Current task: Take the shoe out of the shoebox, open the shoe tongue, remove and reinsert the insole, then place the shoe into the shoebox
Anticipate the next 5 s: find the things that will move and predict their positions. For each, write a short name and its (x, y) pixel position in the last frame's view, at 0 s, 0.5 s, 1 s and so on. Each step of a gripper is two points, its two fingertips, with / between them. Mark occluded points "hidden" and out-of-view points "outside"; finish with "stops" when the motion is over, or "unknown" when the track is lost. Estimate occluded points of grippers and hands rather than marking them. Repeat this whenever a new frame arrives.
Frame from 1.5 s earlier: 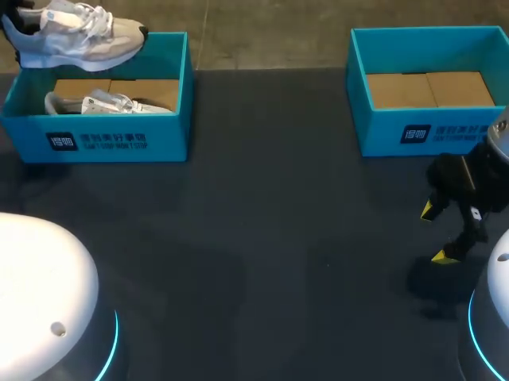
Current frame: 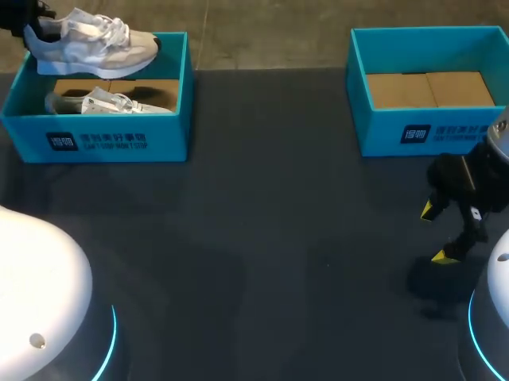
beige and white sneaker: (91, 46) (96, 54) (102, 61) (108, 69) (112, 74) (115, 78) (117, 81) stops
robot's left gripper: (33, 45)/(26, 44) (43, 55)/(36, 53) (46, 60)/(39, 59) (51, 70)/(44, 68) (55, 74)/(48, 73) (60, 78)/(54, 77) (64, 83)/(57, 82) (65, 85)/(59, 84) (74, 83)/(54, 81) (79, 66)/(48, 66) (72, 46)/(38, 47)

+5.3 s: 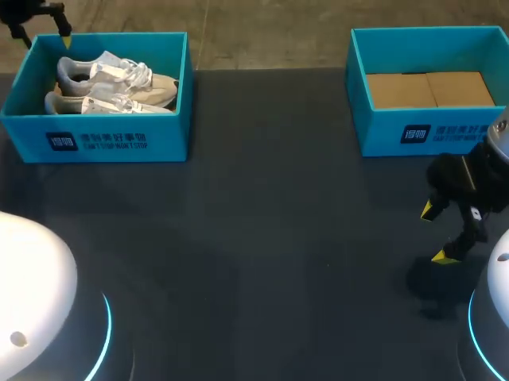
robot's left gripper: (65, 45)/(30, 47) (56, 67)/(19, 68) (51, 93)/(13, 93) (57, 100)/(20, 100) (63, 105)/(26, 104) (68, 108)/(32, 108) (71, 116)/(35, 115) (72, 119)/(38, 120) (67, 123)/(43, 123) (61, 124)/(49, 124) (59, 124)/(51, 123)

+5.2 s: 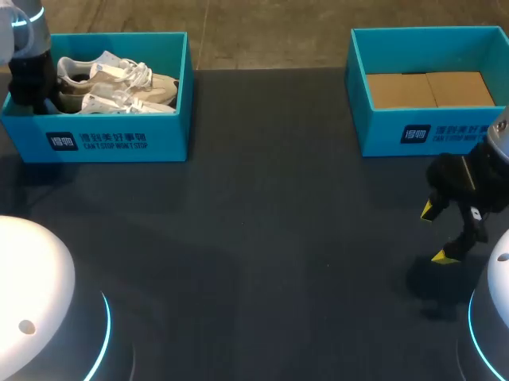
white sneaker with black logo: (111, 114) (109, 113) (107, 106) (102, 91) (93, 75) (82, 58) (88, 60) (114, 88) (139, 115) (160, 143) (176, 172)
robot's left gripper: (57, 122)/(49, 121) (53, 121)/(45, 120) (51, 113)/(43, 113) (44, 97)/(36, 97) (33, 84)/(25, 84) (15, 65)/(6, 65) (14, 56)/(4, 56) (44, 78)/(34, 78) (70, 112)/(60, 111) (82, 142)/(72, 140) (83, 147)/(73, 145)

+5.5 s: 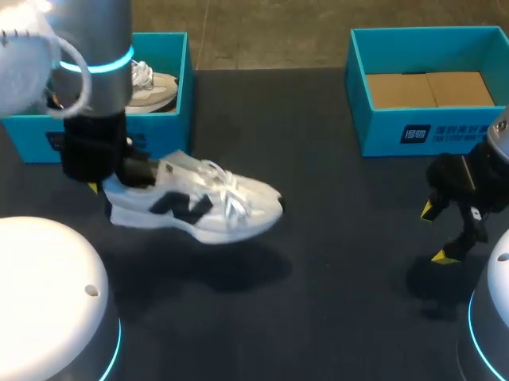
white sneaker with black logo: (193, 200) (218, 237) (246, 252) (259, 258) (266, 265) (271, 270) stops
robot's left gripper: (111, 190)/(100, 189) (138, 231)/(128, 230) (168, 246)/(158, 246) (183, 250)/(174, 249) (191, 256)/(182, 254) (196, 262)/(187, 260) (216, 259)/(183, 253) (215, 246)/(168, 246) (196, 234)/(149, 243) (194, 228)/(148, 244) (166, 224)/(128, 255)

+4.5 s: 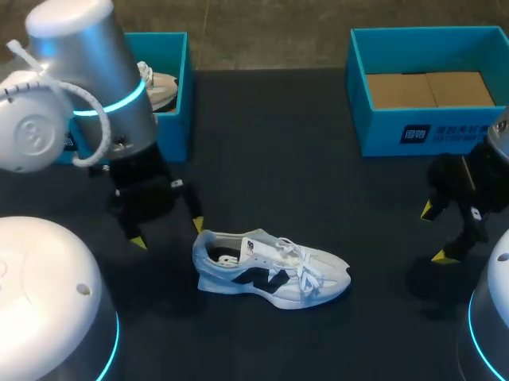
robot's left gripper: (194, 228)/(148, 244) (166, 224)/(128, 255) (161, 217)/(139, 257) (153, 227)/(138, 266) (152, 236)/(135, 270) (161, 236)/(148, 271) (177, 237)/(166, 271) (193, 238)/(184, 272) (201, 240)/(192, 274) (214, 245)/(204, 279) (227, 248)/(216, 282)

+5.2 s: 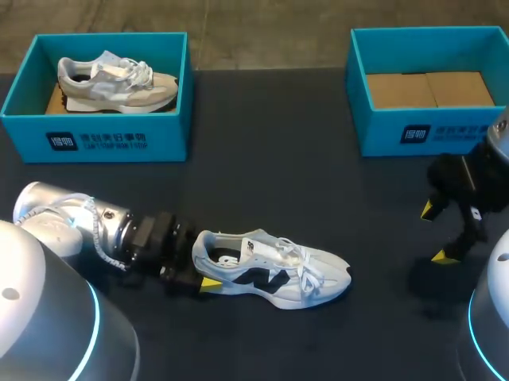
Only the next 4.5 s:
robot's right gripper: (437, 261)/(427, 222) (437, 261)/(427, 222) (437, 261)/(427, 222) (434, 262)/(425, 223) (377, 254)/(391, 221) (348, 246)/(382, 226) (311, 245)/(358, 239) (278, 239)/(328, 242) (255, 235)/(304, 237) (238, 242)/(286, 241)

